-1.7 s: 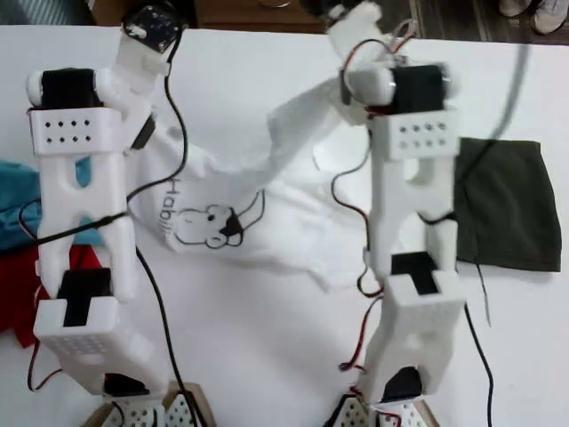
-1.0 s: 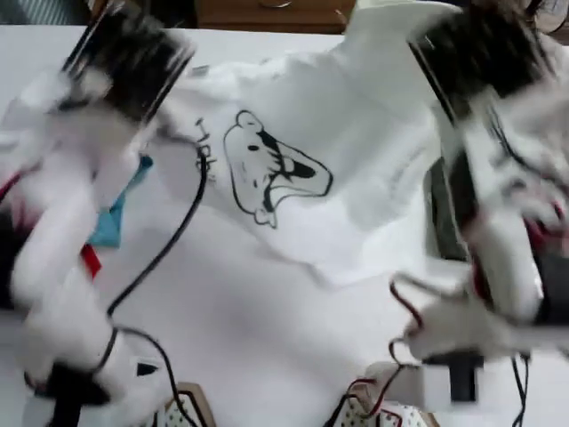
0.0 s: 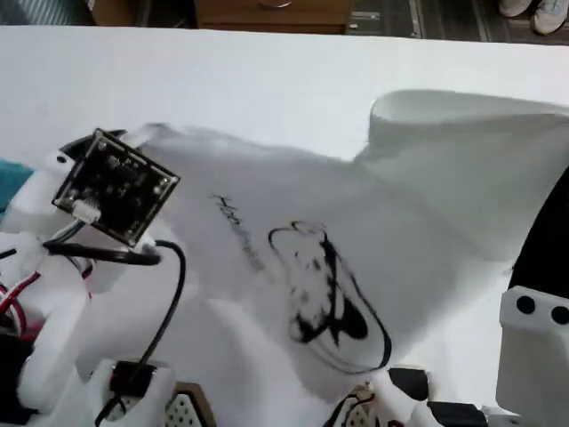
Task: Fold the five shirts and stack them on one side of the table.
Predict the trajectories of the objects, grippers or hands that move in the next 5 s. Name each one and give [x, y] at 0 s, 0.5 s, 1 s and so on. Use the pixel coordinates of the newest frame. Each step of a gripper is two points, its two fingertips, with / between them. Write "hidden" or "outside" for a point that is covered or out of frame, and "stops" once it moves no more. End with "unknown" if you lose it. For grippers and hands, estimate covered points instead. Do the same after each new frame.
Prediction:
white printed T-shirt: [329, 236] [323, 245] [317, 209] [314, 174] [314, 165] [315, 165] [310, 196] [310, 221] [310, 229] [309, 232] [308, 233]
left gripper: [125, 132]/[127, 157] [87, 160]/[100, 179] [89, 148]/[104, 165] [115, 119]/[124, 130] [131, 116]/[138, 122] [145, 127]/[151, 131] [165, 151]/[171, 154] [166, 197]/[172, 200] [166, 230]/[172, 233] [166, 244]/[172, 247] [164, 240]/[171, 244]
right gripper: [567, 165]/[565, 176] [567, 166]/[565, 178] [529, 69]/[521, 75] [469, 15]/[458, 20] [447, 32]/[438, 38] [447, 55]/[439, 61] [433, 119]/[426, 124] [427, 176]/[420, 182] [425, 224]/[418, 229] [423, 253]/[416, 258] [418, 263]/[411, 268]

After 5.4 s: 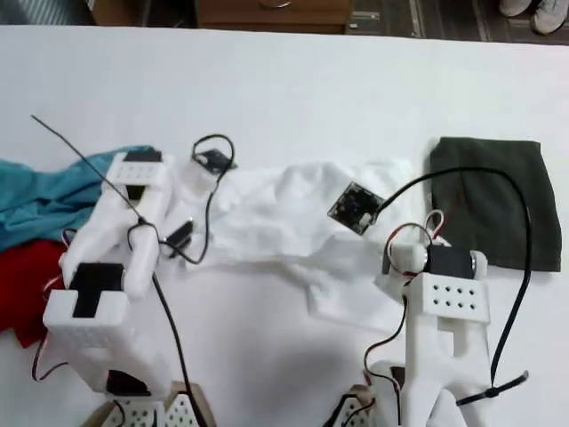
left gripper: [164, 254]/[170, 257] [156, 227]/[164, 232] [155, 222]/[164, 228] [159, 219]/[176, 226] [164, 198]/[192, 206] [165, 201]/[193, 206] [163, 205]/[189, 213] [158, 174]/[182, 178] [167, 192]/[192, 199] [177, 210]/[202, 219] [182, 222]/[208, 233]
right gripper: [409, 286]/[402, 292] [416, 274]/[409, 279] [425, 244]/[407, 257] [418, 220]/[394, 238] [403, 204]/[380, 222] [409, 177]/[390, 192] [427, 170]/[412, 181] [423, 155]/[400, 172] [411, 199]/[389, 216] [400, 243]/[378, 261] [389, 278]/[368, 296]

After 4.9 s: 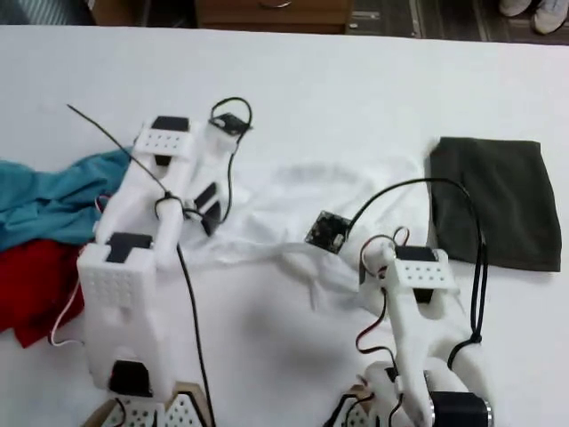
left gripper: [184, 224]/[210, 236] [175, 213]/[200, 223] [169, 205]/[195, 214] [169, 202]/[195, 211] [170, 199]/[195, 208] [168, 197]/[193, 206] [169, 196]/[194, 206] [167, 197]/[193, 207] [167, 191]/[192, 200] [171, 180]/[194, 187] [174, 189]/[196, 198]
right gripper: [390, 278]/[370, 296] [383, 278]/[362, 297] [375, 278]/[354, 298] [365, 278]/[347, 298] [356, 277]/[340, 297] [387, 246]/[367, 266] [414, 202]/[393, 220] [424, 180]/[405, 194] [433, 169]/[413, 184] [439, 158]/[418, 174] [440, 165]/[418, 181]

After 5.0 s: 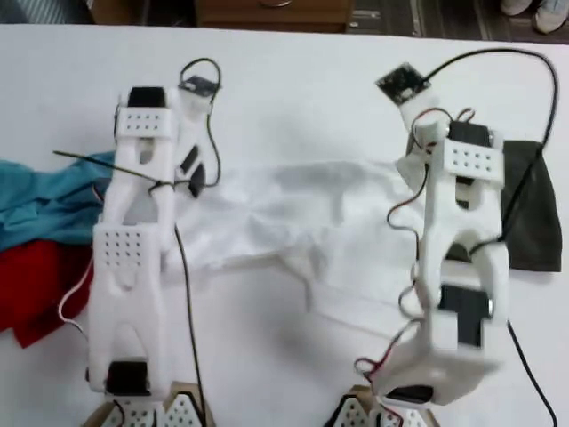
left gripper: [174, 189]/[196, 198] [161, 173]/[184, 179] [143, 174]/[166, 180] stops
right gripper: [440, 165]/[418, 181] [403, 253]/[381, 272] [386, 291]/[368, 311] [377, 297]/[359, 317] [374, 301]/[358, 319] [374, 301]/[359, 318] [377, 302]/[363, 318] [381, 306]/[364, 324] [375, 305]/[361, 322] [373, 301]/[363, 314] [377, 306]/[369, 315]

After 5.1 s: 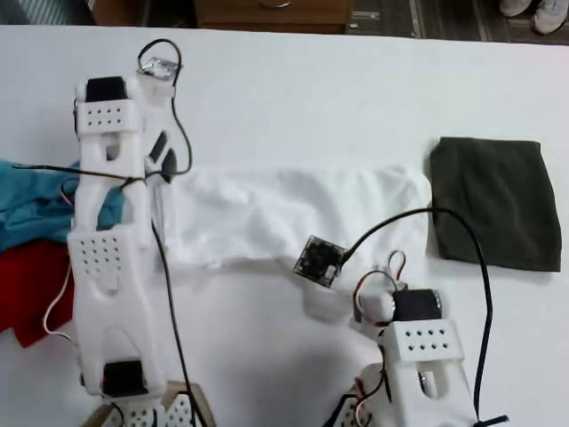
white printed T-shirt: [303, 232] [303, 235] [303, 237] [303, 237] [303, 237] [303, 237] [303, 237] [302, 234] [300, 227] [297, 221] [294, 217]
left gripper: [146, 176]/[169, 183] [146, 176]/[169, 183] [146, 176]/[169, 183] [146, 176]/[169, 183] [146, 176]/[169, 183] [146, 176]/[169, 183] [146, 176]/[169, 183] [146, 176]/[169, 184] [148, 178]/[171, 185] [158, 181]/[182, 189] [165, 183]/[189, 192]
right gripper: [378, 307]/[370, 316] [376, 316]/[368, 326] [371, 321]/[363, 332] [376, 308]/[361, 330] [369, 301]/[353, 331] [364, 308]/[352, 329] [362, 310]/[354, 322] [362, 292]/[357, 301] [363, 255]/[357, 264] [358, 225]/[352, 234] [356, 198]/[349, 210]

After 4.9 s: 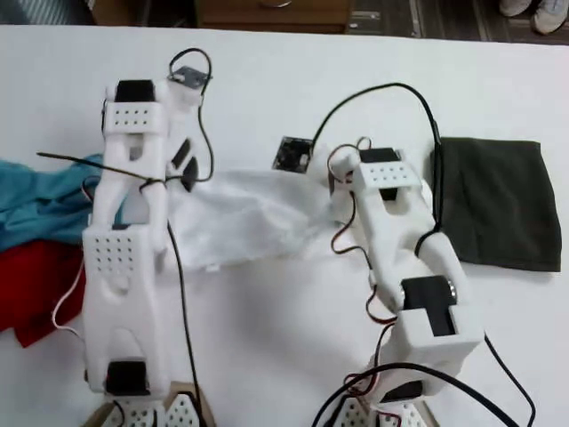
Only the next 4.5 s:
right gripper: [354, 203]/[348, 212] [365, 188]/[354, 206] [388, 188]/[372, 218] [366, 197]/[351, 225] [348, 193]/[334, 217] [337, 188]/[325, 208] [336, 189]/[325, 207] [314, 203]/[300, 225] [384, 184]/[364, 208] [410, 194]/[391, 215]

